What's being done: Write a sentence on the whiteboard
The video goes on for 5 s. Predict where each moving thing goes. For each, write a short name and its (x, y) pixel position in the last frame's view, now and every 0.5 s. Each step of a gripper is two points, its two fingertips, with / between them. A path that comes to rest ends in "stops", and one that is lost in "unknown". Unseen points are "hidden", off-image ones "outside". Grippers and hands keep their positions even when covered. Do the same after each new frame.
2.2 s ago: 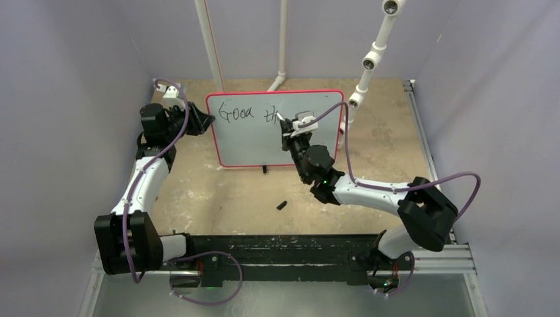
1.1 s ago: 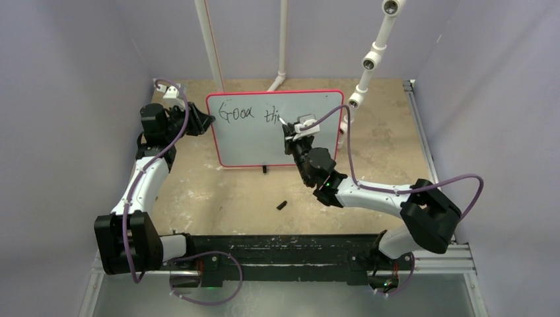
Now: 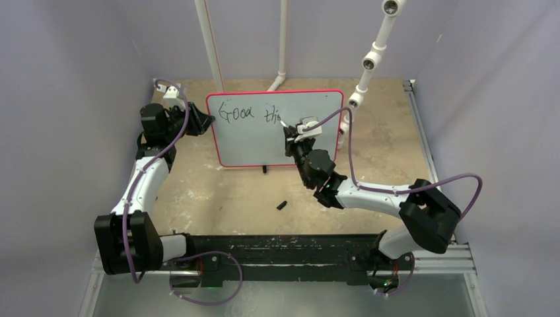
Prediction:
white marker pen: (286, 127) (287, 126) (288, 126) (291, 123) (292, 125) (292, 127) (297, 124) stops
robot's right gripper: (287, 125)/(288, 125) (287, 124)/(289, 124) (288, 123)/(289, 123) (290, 122)/(291, 121) (292, 123)/(294, 122) (293, 127)/(294, 126) (298, 123)/(299, 122) stops

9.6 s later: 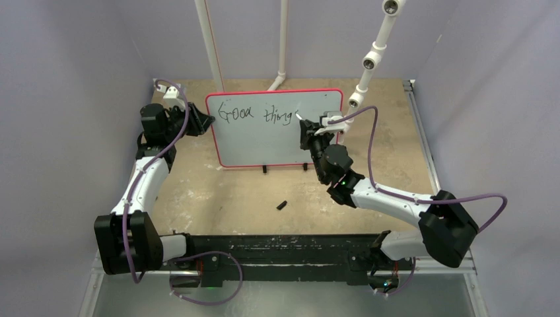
white marker pen: (303, 121) (306, 122) (306, 123) (303, 123) (310, 120) (273, 139) (247, 138) (243, 141) (244, 147) stops
robot's right gripper: (304, 119)/(305, 119) (307, 121)/(309, 121) (307, 121)/(309, 121) (304, 122)/(305, 122) (311, 118)/(313, 118) (272, 139)/(274, 138) (245, 137)/(247, 136) (244, 136)/(246, 135) (246, 138)/(247, 137) (245, 150)/(246, 149) (245, 147)/(246, 147)

